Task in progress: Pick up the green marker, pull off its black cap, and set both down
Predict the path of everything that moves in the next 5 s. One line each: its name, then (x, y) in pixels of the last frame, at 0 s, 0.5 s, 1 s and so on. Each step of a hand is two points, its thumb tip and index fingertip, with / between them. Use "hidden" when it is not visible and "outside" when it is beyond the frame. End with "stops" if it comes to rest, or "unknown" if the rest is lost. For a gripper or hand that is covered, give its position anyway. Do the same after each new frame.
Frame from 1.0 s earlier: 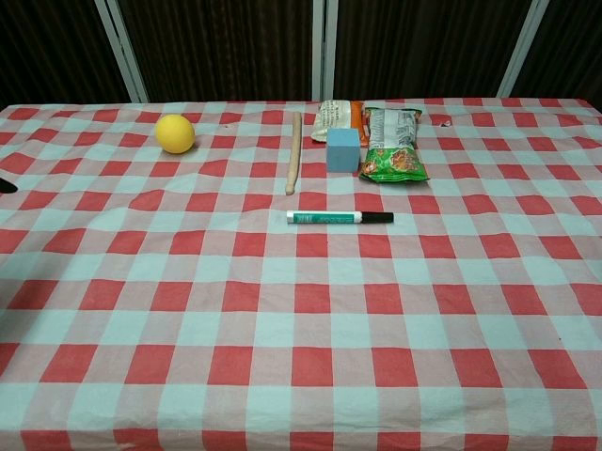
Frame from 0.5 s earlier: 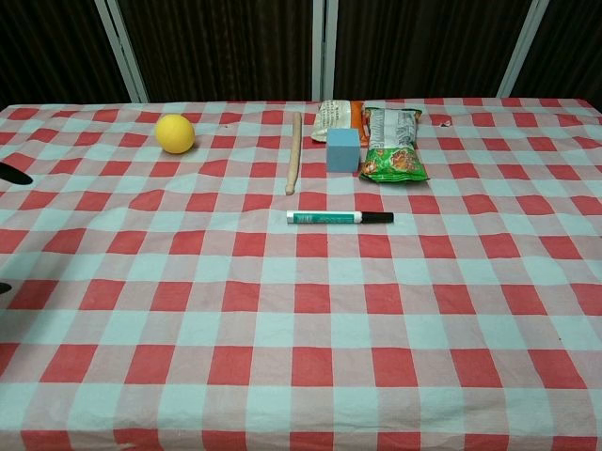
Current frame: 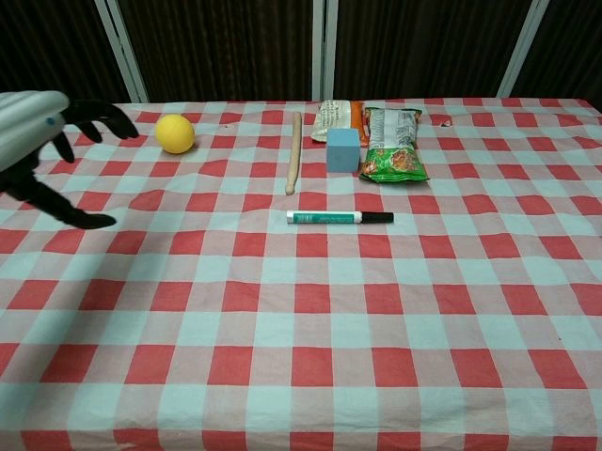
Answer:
green marker: (331, 217) (331, 217) (331, 217) (331, 217) (331, 217) (331, 217) (333, 215) (361, 204) (367, 185) (373, 187) (378, 190)
black marker cap: (377, 217) (377, 217) (377, 217) (377, 217) (377, 217) (377, 217) (379, 211) (411, 197) (420, 176) (428, 178) (433, 185)
left robot hand: (115, 221)/(137, 135) (277, 234)/(292, 183) (309, 234)/(320, 195) (318, 228)/(327, 195) (311, 229)/(320, 202) (308, 229)/(314, 208) (311, 227)/(315, 209) (337, 218)/(338, 200) (340, 200)/(340, 182) (345, 202)/(345, 184) (349, 204)/(350, 186)
right robot hand: outside outside outside outside outside outside outside (576, 215)/(561, 155) (485, 185)/(482, 148) (436, 184)/(434, 154) (427, 196)/(423, 166)

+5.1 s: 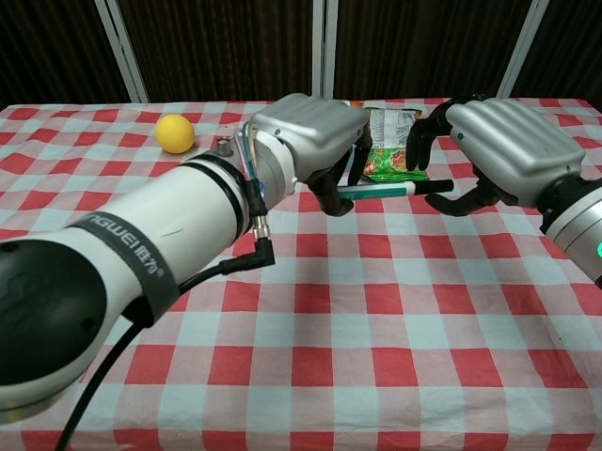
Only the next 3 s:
green marker: (379, 191) (379, 188) (374, 182) (328, 178) (292, 215) (285, 240) (285, 240)
black marker cap: (434, 186) (435, 186) (443, 186) (460, 182) (458, 211) (448, 221) (451, 213)
left robot hand: (350, 204)/(351, 186) (351, 200)/(352, 182) (346, 191)/(347, 172) (303, 187)/(303, 170) (267, 217)/(269, 196) (249, 206)/(259, 169) (77, 210)/(92, 116)
right robot hand: (426, 198)/(422, 169) (425, 200)/(426, 179) (429, 197)/(436, 185) (447, 193)/(460, 181) (451, 220)/(456, 202) (465, 227)/(452, 176) outside

